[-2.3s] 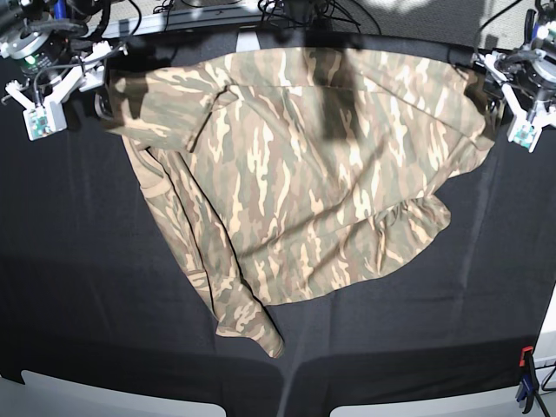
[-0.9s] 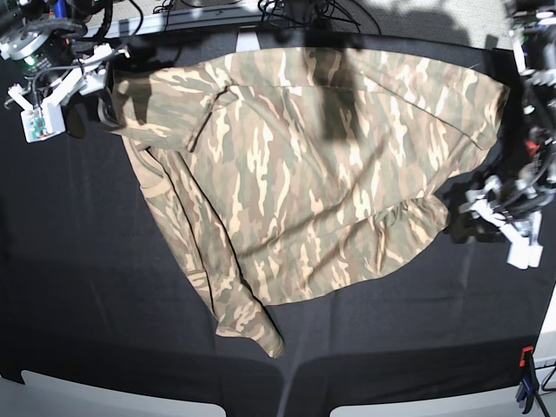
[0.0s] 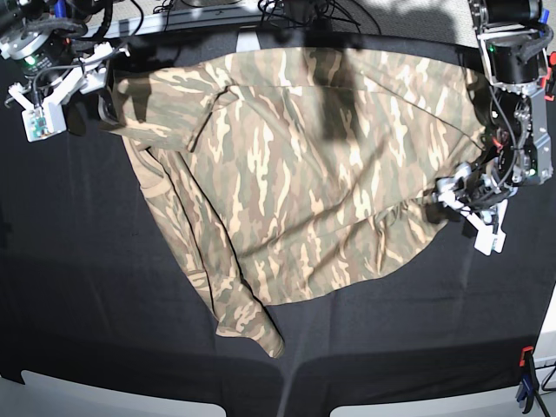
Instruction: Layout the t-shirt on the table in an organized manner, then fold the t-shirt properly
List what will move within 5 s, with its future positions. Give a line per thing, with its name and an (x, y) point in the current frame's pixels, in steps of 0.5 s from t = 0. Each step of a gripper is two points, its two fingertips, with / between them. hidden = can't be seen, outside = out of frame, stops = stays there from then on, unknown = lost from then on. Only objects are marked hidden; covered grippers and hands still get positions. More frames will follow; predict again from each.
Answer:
camouflage t-shirt: (294, 169) (300, 171) (311, 181) (312, 186) (321, 197) (337, 210) stops
robot's left gripper: (443, 218)/(430, 218) (457, 244)/(456, 244) (461, 310)/(460, 310) (456, 312)/(455, 312) (486, 335)/(485, 334) (511, 324)/(510, 324) (518, 319)/(506, 317) (480, 313)/(468, 311) (435, 314)/(423, 312) (431, 286)/(419, 284) (429, 277)/(417, 275)
robot's right gripper: (112, 116)/(83, 128) (112, 117)/(83, 128) (113, 120)/(83, 131) (113, 119)/(83, 130) (113, 120)/(83, 131) (117, 126)/(87, 137) (114, 154)/(83, 165) (160, 209)/(129, 224) (201, 259)/(176, 268) (223, 306)/(198, 311) (235, 277)/(212, 280)

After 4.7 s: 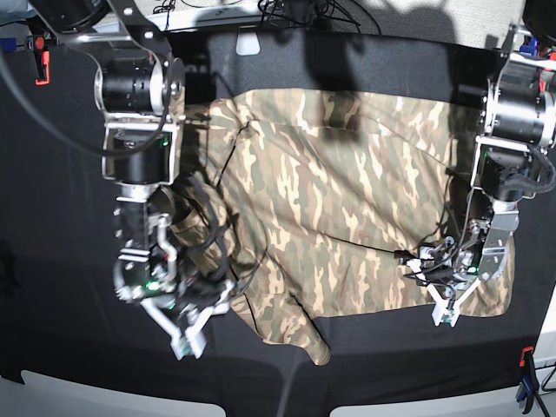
camouflage t-shirt: (337, 208) (335, 208) (333, 209) (323, 210) (314, 211) stops
robot's left gripper: (430, 277)/(417, 275) (429, 276)/(417, 275) (429, 277)/(417, 275) (425, 287)/(412, 285) (421, 289)/(408, 287) (413, 288)/(401, 285) (430, 283)/(418, 275) (405, 222)/(392, 212) (404, 200)/(391, 190) stops
robot's right gripper: (221, 303)/(197, 307) (228, 277)/(210, 279) (208, 279)/(207, 279) (139, 283)/(138, 283) (81, 287)/(81, 287) (151, 300)/(151, 300) (173, 304)/(173, 304) (204, 223)/(201, 226) (166, 179)/(151, 194) (103, 197)/(85, 203) (141, 214)/(124, 214)

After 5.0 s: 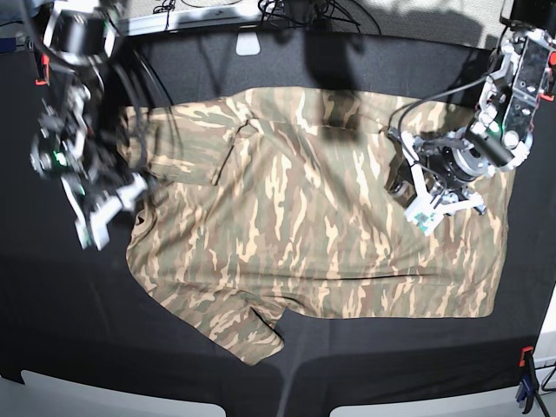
camouflage t-shirt: (314, 211) (314, 211) (314, 211) (314, 211) (297, 213) (268, 216) (250, 218) stops
robot's left gripper: (404, 201)/(391, 191) (403, 202)/(391, 191) (403, 204)/(390, 193) (403, 204)/(390, 193) (403, 204)/(390, 193) (385, 216)/(371, 206) (386, 293)/(371, 283) (386, 323)/(372, 318) (404, 298)/(389, 295) (380, 279)/(367, 271) (452, 226)/(436, 218)
robot's right gripper: (141, 214)/(124, 214) (159, 225)/(133, 226) (156, 243)/(129, 241) (161, 224)/(135, 221) (121, 220)/(119, 220) (48, 236)/(46, 236) (39, 236)/(20, 233) (59, 248)/(38, 246) (86, 259)/(64, 260) (105, 258)/(85, 262) (114, 253)/(92, 261)

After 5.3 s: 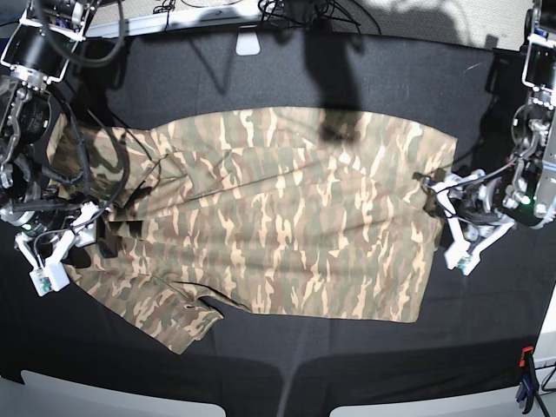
robot's left gripper: (439, 214)/(424, 207) (439, 201)/(423, 194) (416, 203)/(400, 195) (423, 207)/(407, 199) (422, 198)/(406, 190) (408, 193)/(407, 193) (425, 211)/(396, 197) (410, 200)/(384, 187) (405, 194)/(404, 194) (410, 153)/(409, 152) (418, 110)/(417, 109)
robot's right gripper: (114, 251)/(91, 261) (113, 251)/(91, 261) (114, 251)/(91, 261) (113, 250)/(91, 260) (119, 252)/(97, 262) (119, 252)/(97, 262) (119, 251)/(97, 261) (119, 250)/(97, 260) (118, 250)/(96, 260) (124, 241)/(102, 251) (103, 190)/(81, 201)

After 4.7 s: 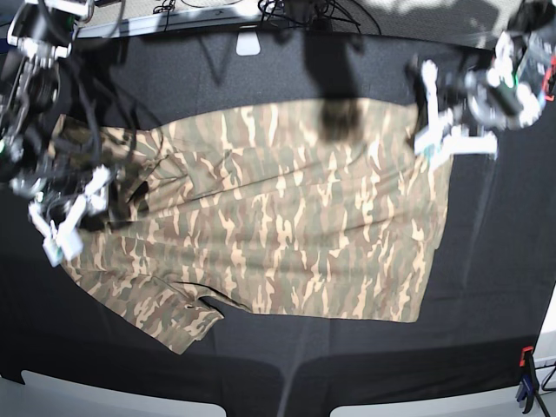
camouflage t-shirt: (252, 215) (253, 213) (253, 213) (253, 213) (253, 213) (253, 213) (249, 209) (242, 191) (239, 176) (237, 181) (233, 202)
robot's left gripper: (420, 119)/(419, 119) (418, 110)/(417, 109) (418, 110)/(417, 109) (418, 110)/(417, 109) (405, 109)/(405, 109) (409, 111)/(408, 111) (412, 108)/(412, 107) (405, 74)/(405, 73) (434, 40)/(433, 40) (454, 80)/(454, 80) (442, 148)/(441, 147)
robot's right gripper: (126, 215)/(104, 226) (91, 174)/(70, 185) (49, 177)/(28, 183) (60, 160)/(41, 164) (84, 157)/(65, 160) (75, 160)/(74, 160) (83, 113)/(83, 113) (31, 60)/(31, 60) (32, 15)/(31, 15) (21, 82)/(21, 82) outside

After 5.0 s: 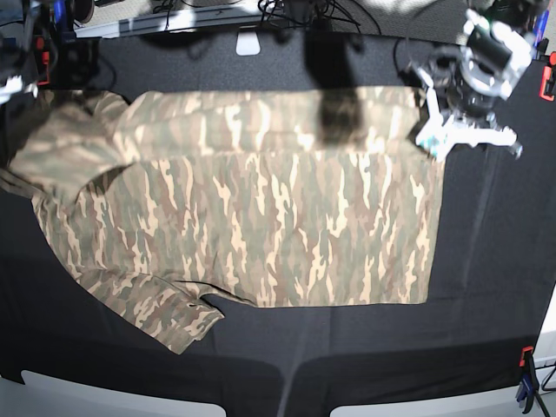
robot's left gripper: (442, 148)/(441, 147) (432, 166)/(432, 165) (429, 195)/(428, 195) (438, 178)/(437, 178) (442, 169)/(442, 168) (442, 170)/(441, 170) (468, 186)/(444, 170) (453, 180)/(425, 159) (449, 110)/(434, 83) (446, 107)/(432, 82) (446, 115)/(434, 96)
robot's right gripper: outside (68, 207)/(68, 207) (79, 214)/(79, 214) (102, 241)/(102, 241) (109, 244)/(109, 244) (92, 242)/(92, 242) (105, 227)/(80, 234) (111, 227)/(93, 236) (53, 175)/(33, 182) (42, 149)/(23, 158) (43, 149)/(23, 159)

